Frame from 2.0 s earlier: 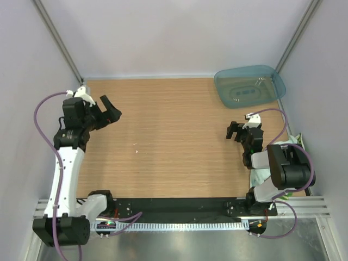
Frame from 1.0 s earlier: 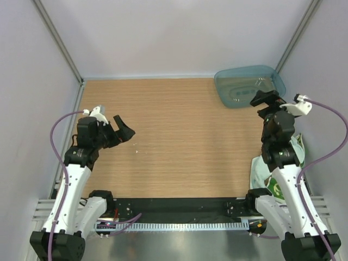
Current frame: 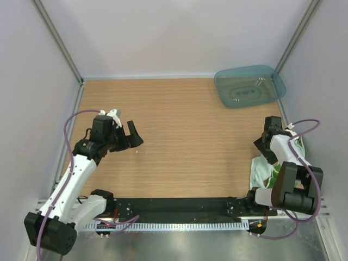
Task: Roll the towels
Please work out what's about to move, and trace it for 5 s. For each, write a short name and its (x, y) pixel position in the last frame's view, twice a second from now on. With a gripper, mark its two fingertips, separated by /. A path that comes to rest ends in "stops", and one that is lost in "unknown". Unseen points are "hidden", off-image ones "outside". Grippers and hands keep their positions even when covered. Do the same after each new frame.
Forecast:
pale mint towel: (273, 162) (249, 150) (221, 137) (193, 123) (194, 135) (196, 138) (197, 141) (177, 143) (156, 145) (152, 145) (152, 145)
robot's left gripper: (126, 145)/(143, 141) (124, 147)/(141, 142) (121, 146)/(138, 141) (119, 145)/(136, 140) (137, 141)/(153, 138) (149, 144)/(163, 141) (160, 143)/(163, 142) (152, 127)/(152, 127) (124, 138)/(124, 138) (121, 139)/(121, 139) (121, 140)/(121, 140)
robot's right gripper: (260, 150)/(270, 162) (263, 156)/(263, 156) (226, 122)/(226, 122) (215, 109)/(226, 122) (218, 132)/(234, 142) (217, 132)/(234, 141) (218, 134)/(236, 142) (213, 136)/(230, 143) (191, 125)/(207, 129) (186, 120)/(200, 124) (192, 125)/(200, 126)

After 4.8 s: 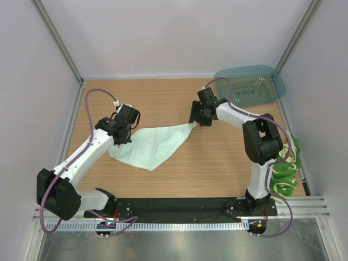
pale mint towel: (152, 145) (152, 145) (160, 146) (169, 147) (174, 145) (173, 140) (172, 134) stops
robot's left gripper: (121, 140)/(121, 140) (121, 139)/(121, 139) (121, 138)/(121, 138) (119, 132)/(119, 132) (121, 138)/(121, 138) (127, 131)/(127, 131) (122, 110)/(133, 108) (116, 130)/(128, 126) (117, 152)/(127, 146) (119, 152)/(129, 145) (121, 153)/(130, 146)
robot's right gripper: (190, 122)/(200, 125) (194, 125)/(197, 126) (196, 121)/(196, 121) (212, 120)/(212, 120) (229, 126)/(229, 126) (216, 120)/(216, 120) (207, 101)/(222, 106) (218, 118)/(234, 123) (217, 131)/(232, 138) (215, 131)/(230, 138) (213, 132)/(227, 138)

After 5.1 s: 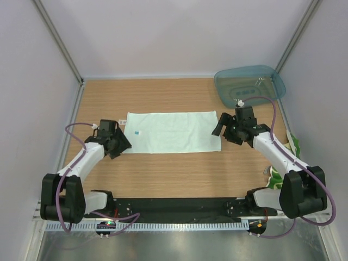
pale mint towel: (172, 133) (172, 133) (172, 133) (172, 133) (172, 133) (172, 133) (172, 132) (172, 132) (174, 136) (175, 143) (176, 140)
robot's left gripper: (121, 153)/(130, 147) (122, 155)/(131, 148) (123, 155)/(131, 150) (123, 152)/(128, 149) (125, 150)/(125, 150) (124, 148)/(124, 148) (124, 149)/(124, 149) (124, 149)/(124, 149) (122, 151)/(122, 151) (123, 150)/(123, 150) (127, 134)/(127, 134)
robot's right gripper: (213, 133)/(227, 139) (215, 135)/(230, 141) (215, 138)/(230, 145) (213, 139)/(228, 145) (214, 141)/(229, 147) (219, 150)/(227, 153) (219, 149)/(222, 151) (219, 149)/(219, 149) (224, 147)/(224, 147) (226, 149)/(226, 150) (223, 134)/(223, 134)

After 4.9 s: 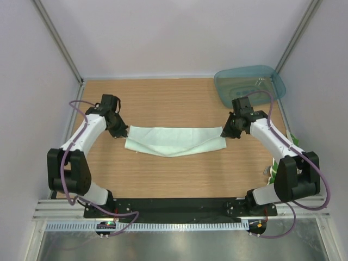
pale mint towel: (176, 141) (176, 137) (176, 134) (176, 134) (176, 134) (176, 134) (176, 134) (176, 137) stops
robot's left gripper: (127, 136)/(127, 136) (128, 125)/(128, 125) (128, 120)/(128, 120) (130, 122)/(130, 122) (121, 120)/(133, 115) (126, 138)/(136, 133) (129, 139)/(138, 135) (128, 143)/(136, 139) (129, 139)/(138, 136) (130, 145)/(138, 142) (130, 145)/(137, 142)
robot's right gripper: (223, 135)/(223, 136) (222, 130)/(223, 130) (223, 126)/(224, 126) (222, 128)/(223, 128) (220, 118)/(232, 124) (200, 124)/(208, 128) (212, 133)/(218, 138) (219, 134)/(228, 139) (175, 130)/(176, 130) (159, 144)/(159, 144) (170, 148)/(170, 148)

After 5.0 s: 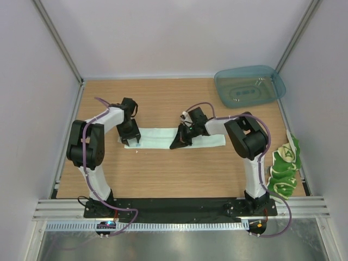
pale mint towel: (175, 138) (175, 139) (174, 139) (173, 140) (173, 140) (173, 140) (174, 138) (174, 137) (175, 137) (175, 137) (166, 138)
robot's left gripper: (130, 145)/(137, 142) (130, 145)/(137, 142) (129, 144)/(137, 142) (125, 139)/(137, 135) (122, 132)/(135, 128) (123, 133)/(136, 130) (123, 133)/(136, 130) (124, 135)/(137, 132) (121, 140)/(134, 137) stops
robot's right gripper: (172, 148)/(172, 148) (198, 147)/(198, 147) (222, 147)/(222, 147) (233, 136)/(240, 143) (218, 151)/(224, 157) (218, 150)/(222, 154) (220, 145)/(223, 147) (232, 142)/(232, 142) (228, 131)/(228, 131) (185, 121)/(185, 121) (160, 126)/(160, 126)

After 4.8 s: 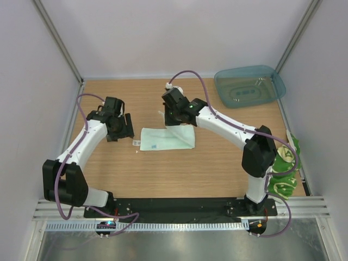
pale mint towel: (169, 137) (164, 139) (159, 141) (159, 141) (159, 141) (160, 141) (159, 141) (158, 140) (159, 141) (162, 139) (163, 137)
robot's left gripper: (119, 140)/(132, 137) (118, 140)/(132, 137) (118, 140)/(131, 137) (117, 140)/(130, 137) (128, 136)/(140, 133) (143, 144)/(154, 140) (143, 144)/(153, 141) (141, 136)/(154, 135) (139, 145)/(151, 144) (142, 139)/(153, 139) (143, 124)/(156, 126)
robot's right gripper: (167, 123)/(167, 123) (156, 134)/(156, 134) (143, 146)/(144, 146) (135, 151)/(145, 149) (169, 136)/(172, 136) (179, 152)/(180, 153) (183, 153)/(183, 153) (174, 134)/(175, 135) (180, 136)/(180, 136) (189, 145)/(189, 145) (193, 141)/(193, 141)

